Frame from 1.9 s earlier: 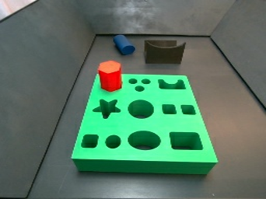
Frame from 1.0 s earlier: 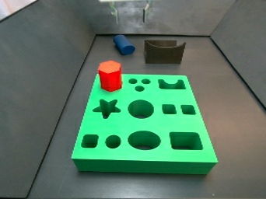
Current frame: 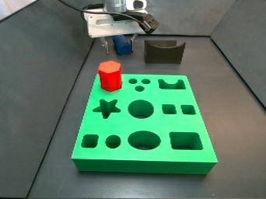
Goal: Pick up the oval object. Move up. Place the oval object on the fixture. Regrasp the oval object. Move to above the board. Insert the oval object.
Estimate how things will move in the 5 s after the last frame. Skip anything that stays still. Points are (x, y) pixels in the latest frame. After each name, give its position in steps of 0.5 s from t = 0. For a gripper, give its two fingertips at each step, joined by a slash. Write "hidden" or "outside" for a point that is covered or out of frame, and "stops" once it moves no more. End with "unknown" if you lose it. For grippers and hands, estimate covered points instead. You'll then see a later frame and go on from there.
blue oval peg: (122, 45) (119, 45) (118, 43) (118, 45) (118, 32) (118, 20) (118, 5) (121, 0) (136, 1) (149, 1) (159, 1)
gripper: (131, 50)/(110, 53) (125, 51)/(116, 52) (125, 49)/(115, 51) (125, 50)/(115, 52) (125, 39)/(115, 41) (125, 27)/(115, 29) (125, 10)/(114, 11) (128, 1)/(116, 2) (143, 3)/(131, 4) (157, 4)/(144, 6) (168, 5)/(155, 7)

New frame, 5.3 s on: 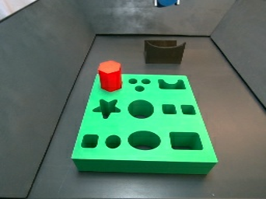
blue oval peg: (166, 1) (166, 3) (166, 12) (164, 32) (164, 44) stops
gripper: (174, 5)/(161, 7) (176, 6)/(163, 6) (175, 13)/(162, 14) (172, 37)/(161, 36) (172, 47)/(161, 46) (179, 47)/(154, 47) (183, 31)/(157, 31) (188, 12)/(159, 11) (191, 2)/outside (190, 2)/outside (189, 1)/outside

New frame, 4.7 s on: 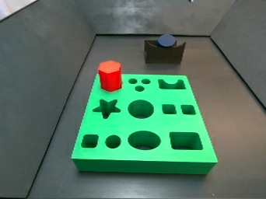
blue oval peg: (165, 45) (165, 45) (165, 45) (165, 45) (165, 45) (165, 45) (165, 45) (165, 44) (165, 37) (166, 29) (169, 15)
gripper: (190, 2)/outside outside outside outside outside (179, 15)/(152, 14) (176, 33)/(151, 33) (175, 44)/(152, 45) (171, 44)/(157, 45) (173, 32)/(162, 32) (177, 13)/(165, 12)

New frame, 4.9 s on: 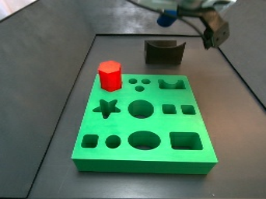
blue oval peg: (169, 15) hidden hidden hidden hidden hidden (128, 0) (134, 33) (140, 66) (145, 104) (151, 120)
gripper: (176, 17)/(164, 16) outside outside outside outside outside outside (158, 1)/outside (156, 61)/(128, 61) (156, 101)/(130, 101) (166, 119)/(141, 119)

